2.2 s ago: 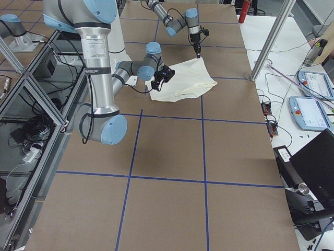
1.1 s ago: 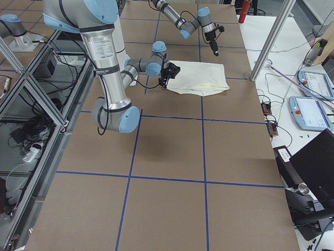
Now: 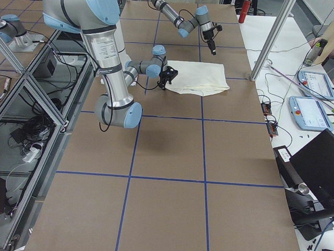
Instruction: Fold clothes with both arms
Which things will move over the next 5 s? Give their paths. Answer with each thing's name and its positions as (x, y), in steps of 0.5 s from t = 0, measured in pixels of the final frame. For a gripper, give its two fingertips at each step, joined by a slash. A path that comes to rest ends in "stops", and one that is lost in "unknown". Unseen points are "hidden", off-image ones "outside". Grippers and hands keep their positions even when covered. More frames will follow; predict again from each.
cream cloth garment: (197, 78) (197, 78) (197, 77) (196, 77) (195, 77) (195, 77) (195, 77) (194, 77) (192, 76) (190, 76) (188, 75)
robot's left gripper: (213, 54)/(215, 55) (213, 54)/(215, 55) (202, 53)/(204, 53) (177, 57)/(180, 58) (167, 60)/(169, 62) (165, 60)/(168, 62) (165, 61)/(167, 62) (166, 62)/(166, 62) (159, 55)/(159, 55) (156, 45)/(156, 45) (176, 43)/(176, 43)
robot's right gripper: (170, 84)/(165, 90) (168, 86)/(168, 86) (168, 82)/(168, 82) (166, 80)/(166, 80) (166, 80)/(165, 80) (166, 80)/(165, 80) (166, 80)/(165, 80) (166, 80)/(165, 80) (163, 77)/(163, 78) (160, 70)/(160, 70) (180, 69)/(180, 70)

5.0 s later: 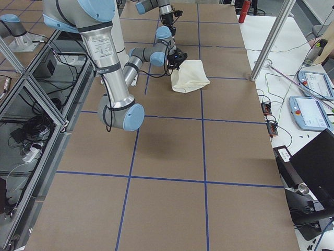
robot's left gripper: (174, 43)/(174, 43) (186, 46)/(186, 46) (189, 51)/(189, 51) (190, 54)/(190, 54) (193, 56)/(193, 56) (201, 52)/(202, 53) (205, 48)/(207, 49) (199, 50)/(201, 51) (196, 51)/(197, 52) (188, 54)/(189, 55) (180, 56)/(180, 57)
robot's right gripper: (179, 69)/(179, 70) (192, 71)/(191, 72) (196, 74)/(195, 75) (197, 76)/(197, 76) (200, 79)/(199, 79) (209, 76)/(203, 81) (212, 71)/(204, 78) (204, 70)/(197, 77) (203, 72)/(196, 79) (201, 77)/(198, 79) (200, 79)/(200, 79)

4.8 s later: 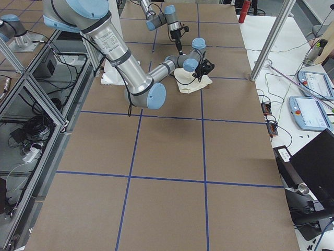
robot's left gripper: (181, 55)/(182, 56) (179, 57)/(179, 58) (181, 56)/(181, 58) (180, 59)/(180, 61) (183, 59)/(182, 60) (182, 59)/(182, 59) (176, 59)/(176, 59) (172, 61)/(172, 61) (174, 55)/(173, 56) (185, 54)/(185, 55) (190, 58)/(190, 59)

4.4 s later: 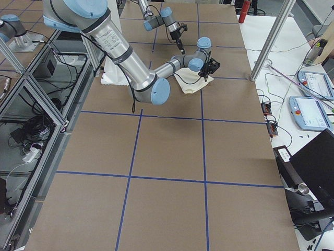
robot's left gripper: (184, 53)/(184, 54) (189, 58)/(189, 59) (190, 60)/(191, 61) (194, 61)/(195, 62) (195, 61)/(195, 62) (196, 59)/(196, 59) (196, 55)/(196, 55) (196, 55)/(196, 55) (195, 55)/(195, 55) (200, 49)/(200, 50) (203, 29)/(201, 32)
robot's right gripper: (206, 77)/(205, 77) (206, 77)/(205, 78) (206, 77)/(205, 78) (206, 77)/(205, 78) (206, 77)/(205, 78) (206, 78)/(205, 78) (207, 76)/(207, 77) (211, 74)/(208, 77) (214, 70)/(207, 77) (217, 70)/(209, 78) (221, 88)/(215, 98)

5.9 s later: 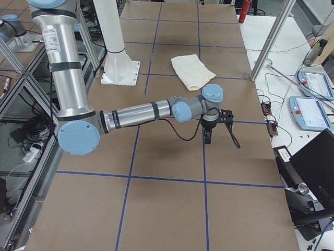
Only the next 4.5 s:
robot's left gripper: (206, 0)/(203, 5) (199, 1)/(196, 5) (196, 1)/(193, 5) stops
robot's right gripper: (206, 130)/(206, 144) (199, 135)/(199, 150) (198, 135)/(197, 150) (198, 134)/(197, 149) (198, 133)/(197, 148) (198, 131)/(197, 146) (199, 130)/(198, 145) stops

